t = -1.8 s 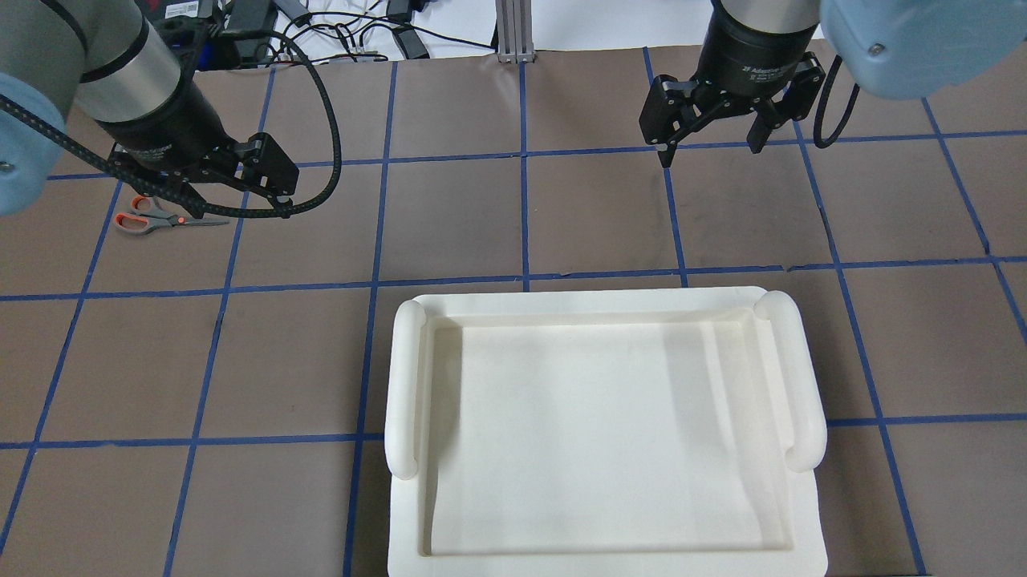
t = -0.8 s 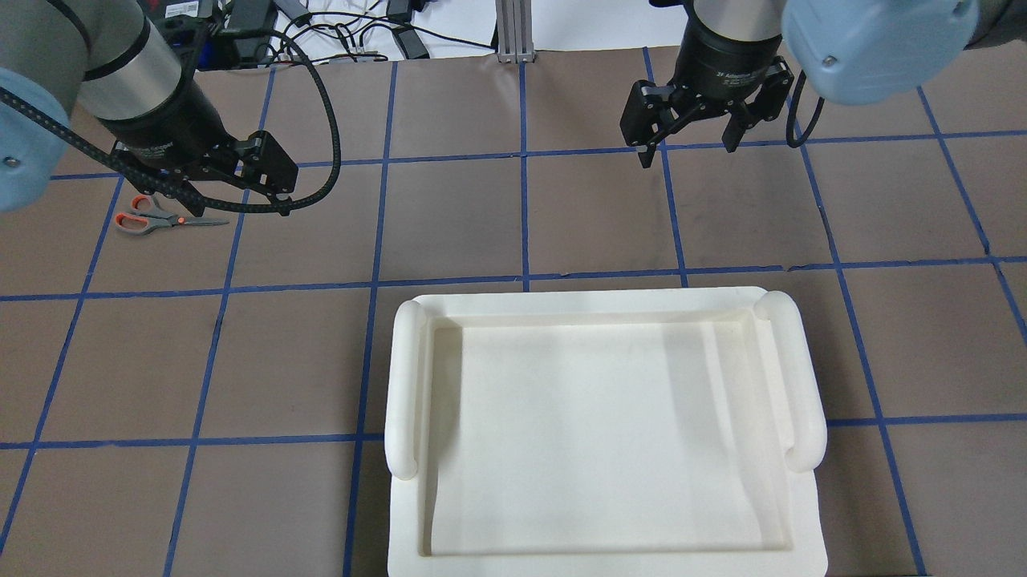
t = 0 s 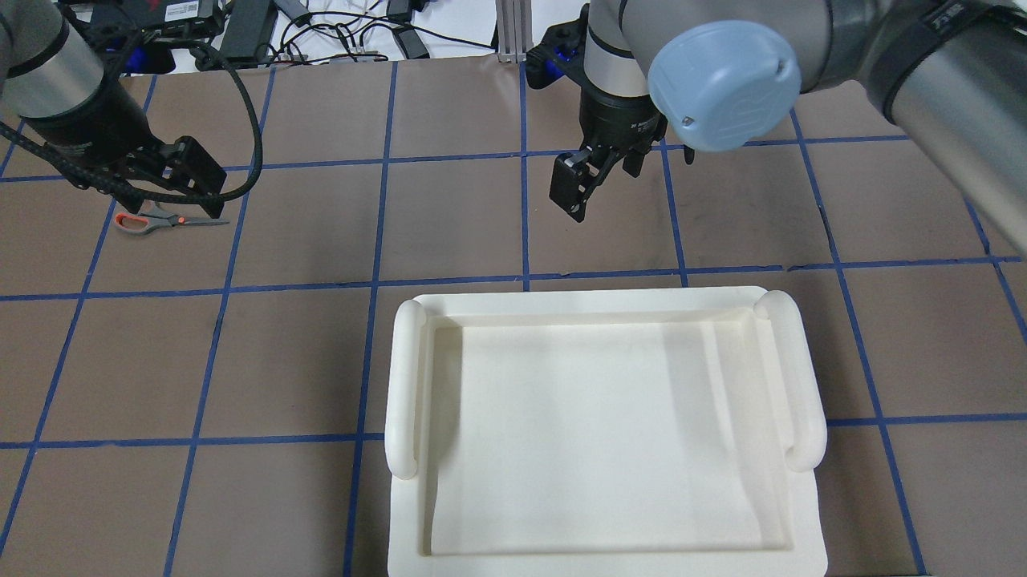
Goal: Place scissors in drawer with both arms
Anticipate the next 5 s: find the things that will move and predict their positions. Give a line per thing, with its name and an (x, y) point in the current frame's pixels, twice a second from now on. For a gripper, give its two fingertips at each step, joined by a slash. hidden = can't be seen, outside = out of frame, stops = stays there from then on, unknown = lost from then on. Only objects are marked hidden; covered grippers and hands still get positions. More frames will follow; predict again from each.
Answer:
cabinet with white tray top: (605, 434) (605, 434) (605, 434) (605, 434) (605, 434) (605, 434) (605, 434) (605, 434) (605, 434) (604, 430) (600, 411)
robot's left gripper: (142, 207)/(216, 212) (93, 198)/(149, 220) (93, 191)/(126, 230) (104, 192)/(113, 240) (123, 188)/(114, 237) (142, 188)/(123, 235) (160, 194)/(141, 239) (166, 199)/(147, 242) (171, 202)/(152, 245) stops
robot's right gripper: (578, 216)/(630, 175) (586, 253)/(613, 202) (580, 277)/(588, 225) (569, 283)/(570, 232) (568, 297)/(565, 247) (577, 308)/(571, 258) (578, 318)/(571, 269) (578, 323)/(571, 274) (577, 324)/(570, 276) (573, 316)/(566, 268) (567, 301)/(557, 252)

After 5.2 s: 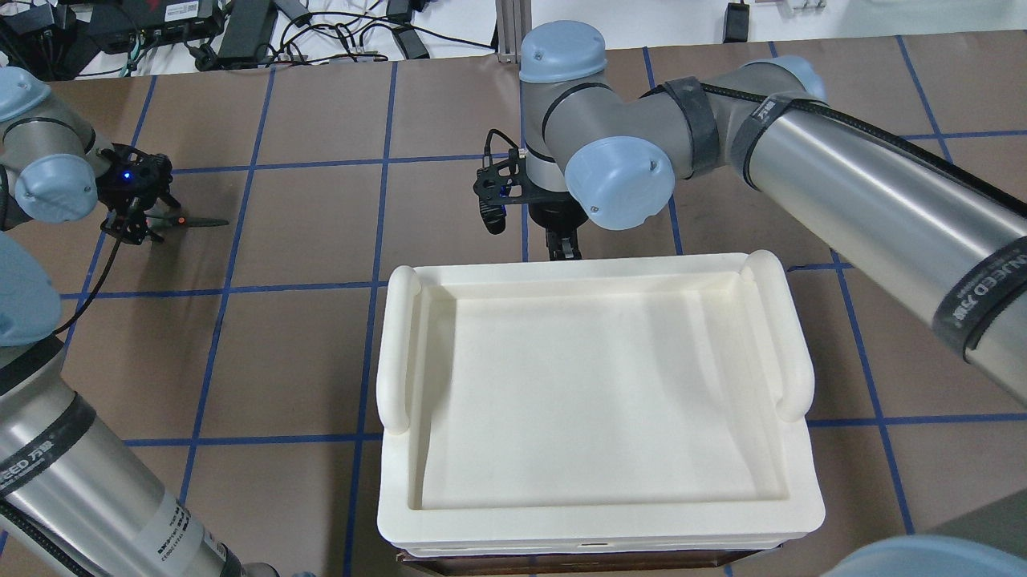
orange and grey scissors: (165, 218) (165, 208) (156, 198) (141, 200) stops
wooden drawer with white handle: hidden hidden (571, 365) (570, 357) (570, 353) (570, 351) (567, 334) (567, 320) (568, 311) stops
cabinet with white tray top: (597, 402) (601, 415) (604, 429) (605, 428) (604, 424) (603, 418) (603, 417) (603, 421) (604, 425) stops
robot's left gripper: (176, 206)/(160, 240) (174, 204)/(168, 218) (171, 191)/(163, 206) (151, 197)/(141, 213) stops
robot's right gripper: (565, 297)/(556, 247) (563, 286)/(553, 236) (567, 270)/(557, 220) (567, 252)/(558, 202) (567, 253)/(558, 204) (566, 256)/(557, 209) (561, 242)/(552, 194) (562, 224)/(554, 177) (561, 216)/(554, 169) stops

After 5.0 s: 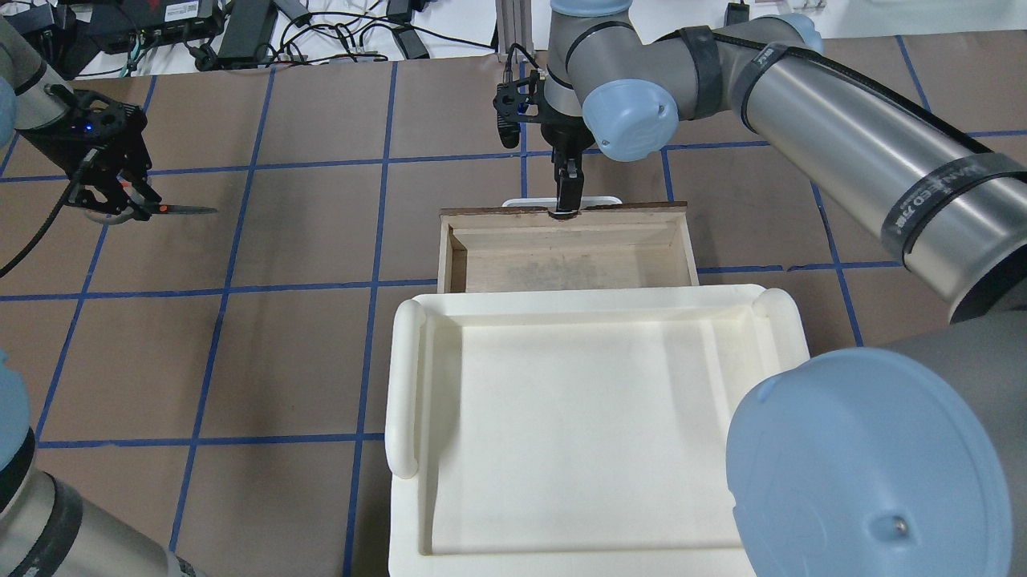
orange and grey scissors: (146, 205) (150, 203) (164, 194) (228, 181) (322, 177) (410, 193) (479, 223) (516, 254) (529, 270) (530, 277) (531, 280)
robot's left gripper: (156, 203)/(146, 218) (161, 201)/(151, 216) (172, 192)/(162, 207) (235, 176)/(228, 192) (333, 170)/(328, 187) (425, 188)/(420, 206) (484, 222)/(480, 241) (525, 247)/(521, 266) (536, 270)/(533, 289) (536, 264)/(532, 291) (527, 226)/(529, 277)
robot's right gripper: (563, 210)/(560, 163) (558, 207)/(558, 159) (563, 189)/(567, 138) (616, 157)/(638, 104) (650, 134)/(698, 90) (666, 136)/(732, 106) (701, 146)/(785, 123) (695, 156)/(783, 140) stops

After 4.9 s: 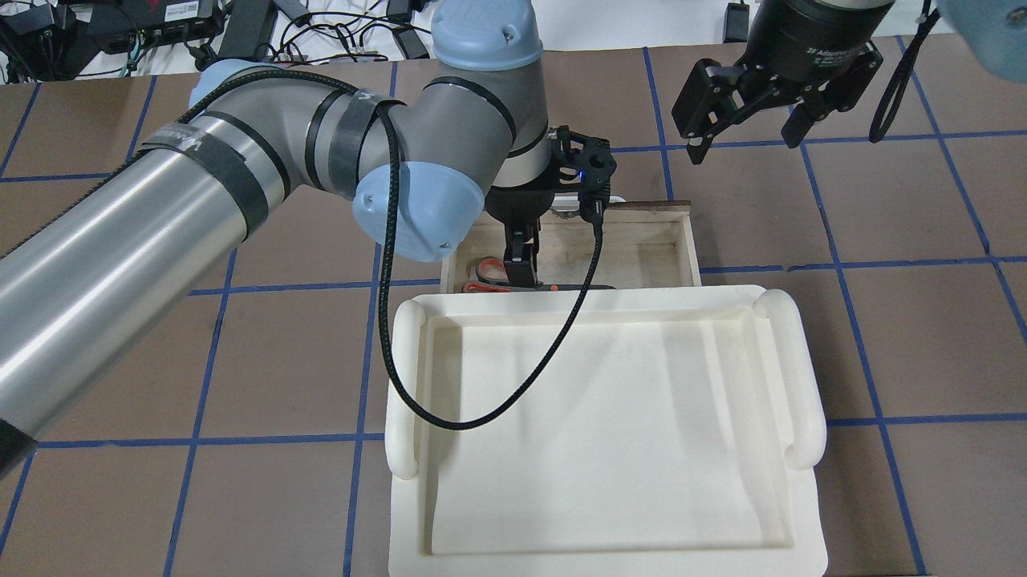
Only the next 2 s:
robot's left gripper: (532, 233)/(529, 283) (467, 177)/(496, 222) (329, 136)/(393, 158) (229, 169)/(307, 168) (184, 183)/(266, 182)

